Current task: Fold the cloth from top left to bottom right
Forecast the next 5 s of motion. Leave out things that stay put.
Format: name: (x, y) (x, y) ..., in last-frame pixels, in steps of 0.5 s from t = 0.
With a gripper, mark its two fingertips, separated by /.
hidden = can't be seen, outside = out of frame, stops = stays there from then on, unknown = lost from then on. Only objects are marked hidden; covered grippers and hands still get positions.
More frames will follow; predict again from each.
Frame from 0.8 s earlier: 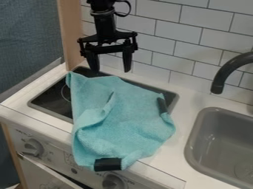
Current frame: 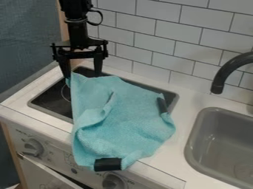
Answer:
turquoise cloth with black tape: (116, 120) (116, 120) (116, 120) (116, 120) (117, 120) (118, 119) (121, 123) (121, 128) (121, 129) stops
black robot gripper: (68, 78)/(98, 76) (68, 80)/(94, 78) (69, 82)/(91, 79) (72, 83)/(85, 81) (76, 79)/(82, 78) (85, 70)/(91, 69) (115, 73)/(121, 74) (123, 102)/(131, 104) (121, 107)/(136, 113) (119, 113)/(141, 122) (116, 118)/(146, 130)

